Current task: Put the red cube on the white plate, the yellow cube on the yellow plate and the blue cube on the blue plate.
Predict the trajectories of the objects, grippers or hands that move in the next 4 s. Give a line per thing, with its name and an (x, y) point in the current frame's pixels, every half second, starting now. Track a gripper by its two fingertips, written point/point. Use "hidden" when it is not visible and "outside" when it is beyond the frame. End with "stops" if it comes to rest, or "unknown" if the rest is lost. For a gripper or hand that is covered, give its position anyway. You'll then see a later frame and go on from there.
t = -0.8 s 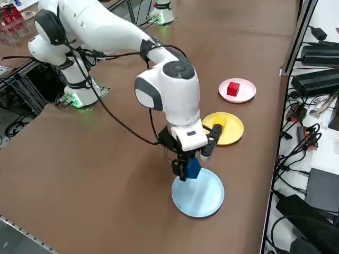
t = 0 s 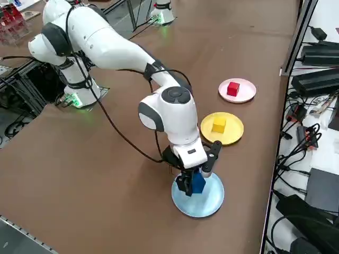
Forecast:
gripper: (189, 193)/(196, 179) (188, 196)/(195, 182) (186, 198)/(196, 179) (189, 197)/(198, 177) (183, 166)/(194, 147) (172, 113)/(185, 98) (173, 67)/(184, 54) (173, 50)/(184, 38) (169, 41)/(178, 30)

